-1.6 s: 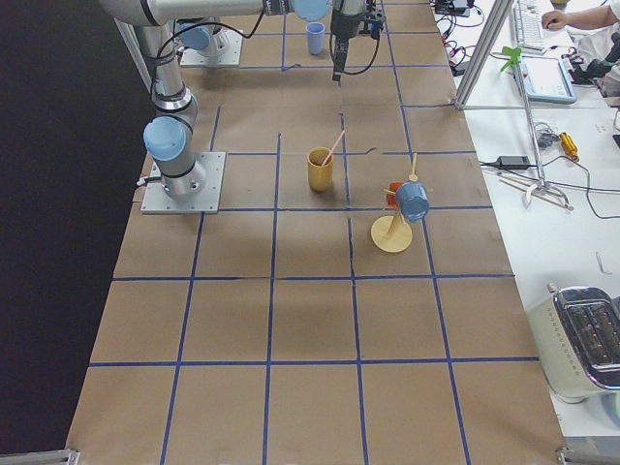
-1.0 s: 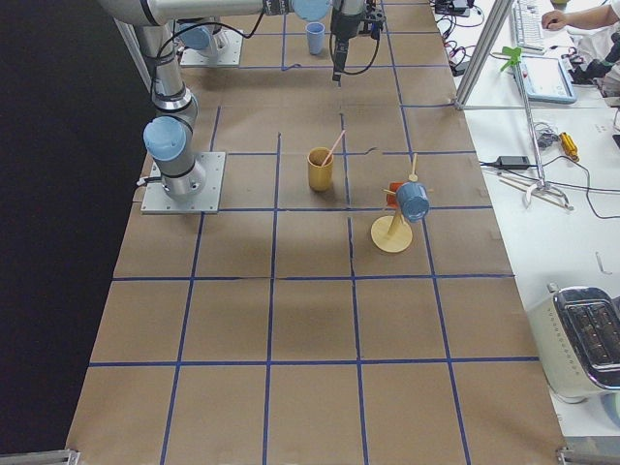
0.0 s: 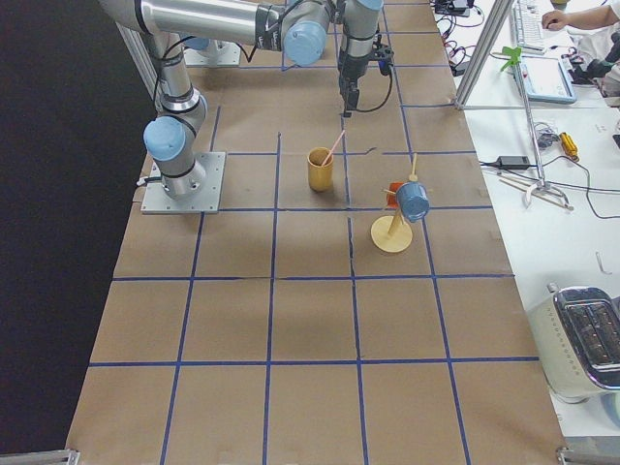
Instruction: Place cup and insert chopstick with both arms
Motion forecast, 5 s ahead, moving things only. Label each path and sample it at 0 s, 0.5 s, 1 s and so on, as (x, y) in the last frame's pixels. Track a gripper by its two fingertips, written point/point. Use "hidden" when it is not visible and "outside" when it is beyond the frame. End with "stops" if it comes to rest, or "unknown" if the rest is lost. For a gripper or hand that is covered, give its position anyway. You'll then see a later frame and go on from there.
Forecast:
light blue cup: hidden hidden hidden hidden hidden hidden (315, 38) (318, 38) (325, 53) (332, 76) (337, 87)
pink chopstick: (329, 155) (329, 155) (329, 155) (329, 155) (329, 152) (330, 133) (330, 114) (330, 92) (329, 85) stops
robot's left gripper: outside outside outside outside outside/(316, 3) (317, 16)/(316, 27) (318, 30)/(317, 37) (319, 34)/(319, 35) (327, 41)/(327, 41) (336, 70)/(336, 71) (345, 88)/(345, 88)
robot's right gripper: (343, 95)/(346, 116) (341, 119)/(345, 140) (337, 127)/(341, 146) (339, 130)/(342, 145) (344, 137)/(345, 139) (353, 125)/(354, 127) (356, 95)/(356, 96) (359, 69)/(359, 70) stops

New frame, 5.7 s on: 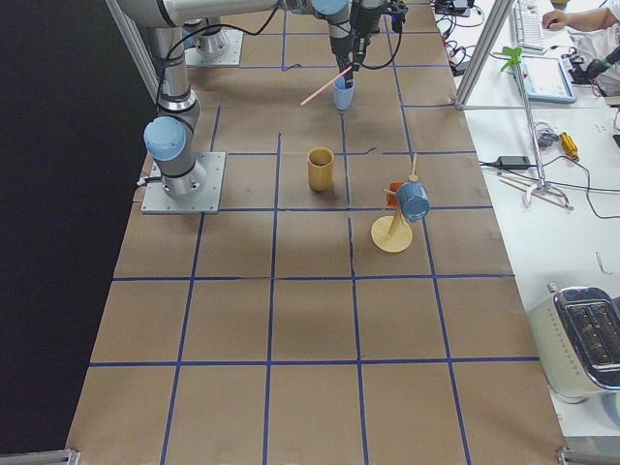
pink chopstick: (326, 85) (326, 85) (328, 82) (334, 76) (348, 67) (361, 60) (360, 65) (355, 72) (354, 82) stops
robot's left gripper: (344, 75)/(349, 85) (333, 22)/(335, 35) outside outside stops
robot's right gripper: (355, 69)/(355, 70) (355, 69)/(355, 70) (355, 68)/(355, 69) (360, 57)/(360, 59) (376, 43)/(376, 45) (384, 41)/(384, 42) (384, 46)/(384, 47) (376, 52)/(376, 54) (377, 41)/(379, 55) (376, 42)/(378, 59) (349, 59)/(350, 77)

